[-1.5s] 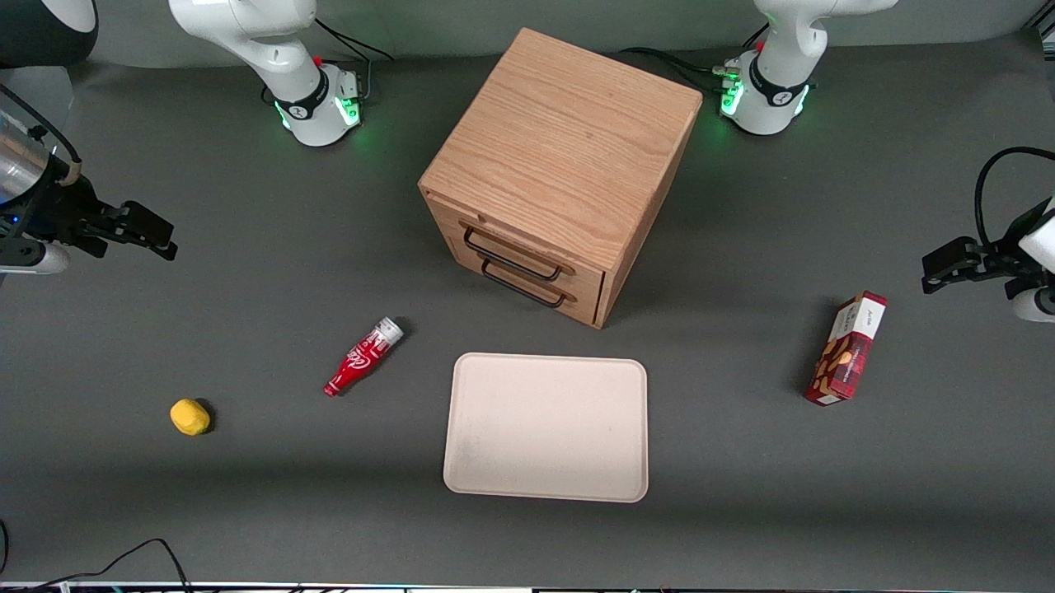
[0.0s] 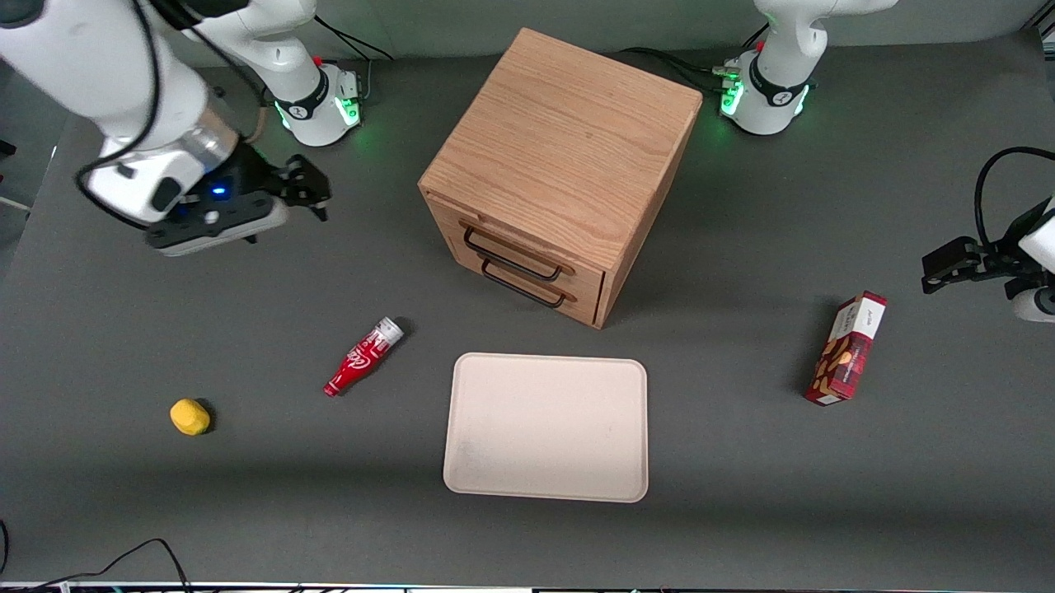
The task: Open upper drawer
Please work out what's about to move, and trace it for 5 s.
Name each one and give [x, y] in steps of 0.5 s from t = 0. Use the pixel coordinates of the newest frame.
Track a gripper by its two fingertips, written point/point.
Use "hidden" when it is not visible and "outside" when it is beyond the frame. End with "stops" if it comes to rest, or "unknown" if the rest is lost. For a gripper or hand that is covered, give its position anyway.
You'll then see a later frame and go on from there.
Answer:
wooden upper drawer with dark handle: [560, 176] [560, 176] [560, 176] [560, 176] [560, 176] [560, 176] [557, 182] [544, 204] [522, 244] [498, 287] [481, 317]
gripper: [256, 236]/[321, 216] [366, 229]/[422, 197] [422, 259]/[464, 216] [461, 279]/[491, 230] [480, 292]/[503, 242] [484, 302]/[506, 253] [484, 313]/[504, 265] [470, 341]/[490, 291] [444, 379]/[465, 328] [404, 424]/[431, 373] [374, 457]/[408, 408]

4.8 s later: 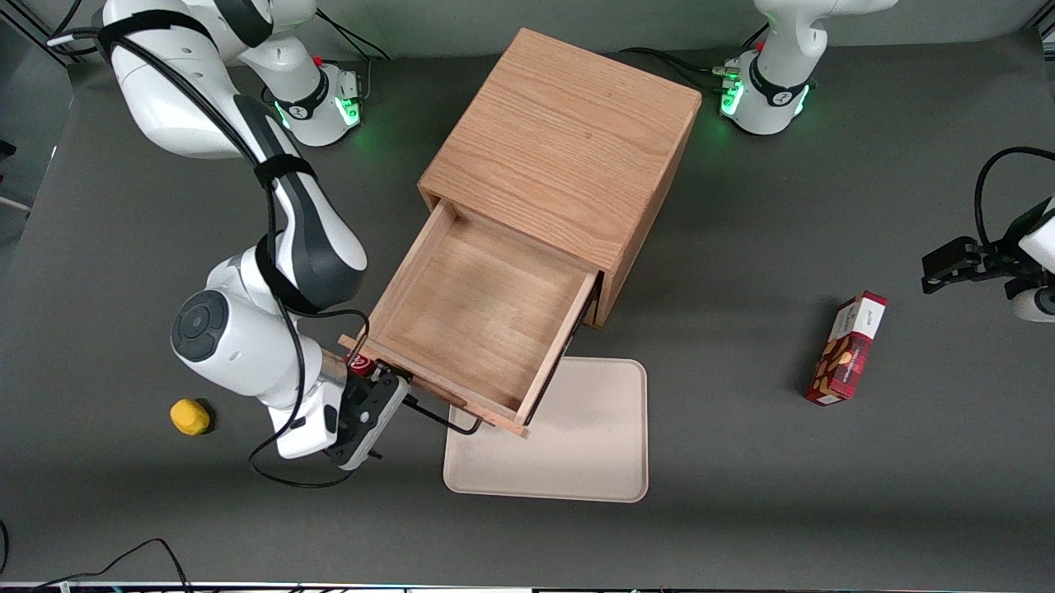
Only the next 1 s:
gripper: [379, 453]/[412, 404] [375, 458]/[411, 409] [321, 427]/[373, 381]

